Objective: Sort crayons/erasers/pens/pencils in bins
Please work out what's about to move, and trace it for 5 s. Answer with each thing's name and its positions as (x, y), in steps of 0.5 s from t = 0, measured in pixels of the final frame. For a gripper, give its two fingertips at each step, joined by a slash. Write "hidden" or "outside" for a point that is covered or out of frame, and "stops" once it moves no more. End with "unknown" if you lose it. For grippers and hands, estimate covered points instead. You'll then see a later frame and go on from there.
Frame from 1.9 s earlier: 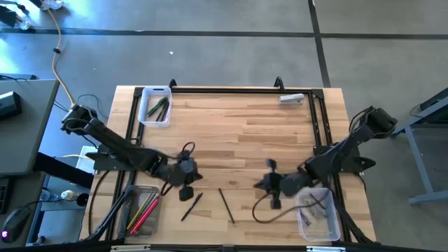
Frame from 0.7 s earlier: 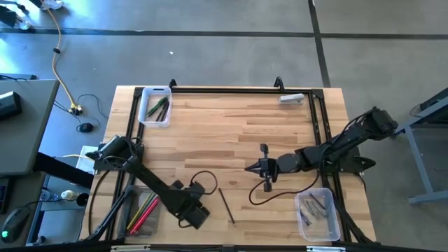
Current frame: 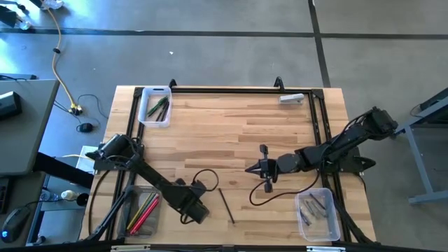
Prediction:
black pen: hidden (189, 204) (189, 184) hidden (158, 107) stops
robot's left gripper: (192, 197)/(196, 202) (195, 198)/(197, 201) (198, 181)/(199, 182) (182, 125)/(182, 125) (166, 100)/(166, 101) (162, 100)/(163, 101) (164, 100)/(166, 101) (196, 115)/(196, 115) (201, 144)/(201, 144) (198, 146)/(198, 146) (199, 147)/(199, 147)
robot's right gripper: (245, 171)/(245, 171) (245, 171)/(245, 171) (245, 171)/(245, 171) (245, 171)/(245, 171) (245, 171)/(245, 171) (246, 171)/(246, 171) (246, 170)/(246, 170) (248, 164)/(248, 164) (247, 165)/(247, 165) (240, 192)/(240, 192) (234, 215)/(237, 210)

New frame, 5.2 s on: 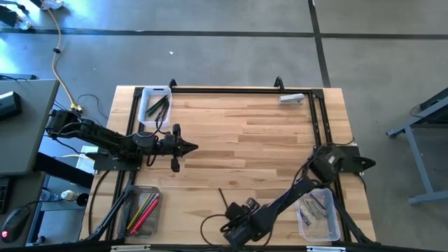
dark pencil: (226, 206) (225, 209) (224, 203) (218, 192) (211, 185) (204, 178) (204, 178) (202, 169) (186, 173) (164, 190) (141, 206)
robot's left gripper: (199, 147)/(199, 147) (199, 149)/(199, 149) (198, 158)/(197, 160) (198, 158)/(196, 163) (197, 160)/(194, 166) (201, 163)/(197, 170) (198, 164)/(197, 164) (200, 161)/(200, 161) (204, 166)/(204, 166) (172, 184)/(172, 184) (150, 186)/(150, 186)
robot's right gripper: (231, 221)/(236, 214) (237, 217)/(239, 215) (233, 213)/(233, 213) (226, 199)/(226, 199) (216, 186)/(216, 186) (209, 185)/(209, 185) (209, 185)/(209, 185) (205, 192)/(211, 186) (230, 194)/(234, 188) (241, 190)/(241, 190) (237, 192)/(237, 192)

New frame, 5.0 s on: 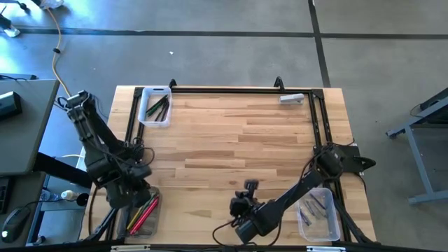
robot's left gripper: (150, 186)/(150, 186) (150, 196)/(150, 196) (148, 199)/(149, 200) (155, 188)/(156, 194) (200, 171)/(200, 172) (225, 143)/(225, 143) (218, 127)/(218, 127) (201, 125)/(201, 125) (189, 123)/(189, 123) (187, 128)/(187, 128) (180, 128)/(180, 128)
robot's right gripper: (237, 192)/(237, 192) (237, 181)/(237, 181) (238, 169)/(238, 169) (249, 153)/(249, 153) (248, 139)/(248, 139) (251, 120)/(251, 120) (247, 112)/(247, 112) (257, 120)/(257, 120) (272, 123)/(272, 123) (284, 125)/(284, 125) (286, 124)/(286, 124)

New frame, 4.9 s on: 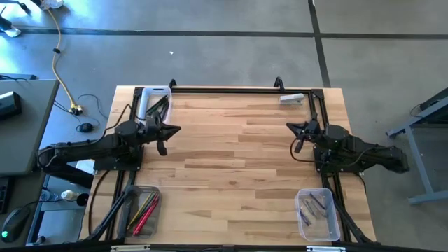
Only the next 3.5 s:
robot's left gripper: (182, 128)/(182, 128) (176, 130)/(176, 130) (175, 127)/(175, 127) (173, 119)/(173, 119) stops

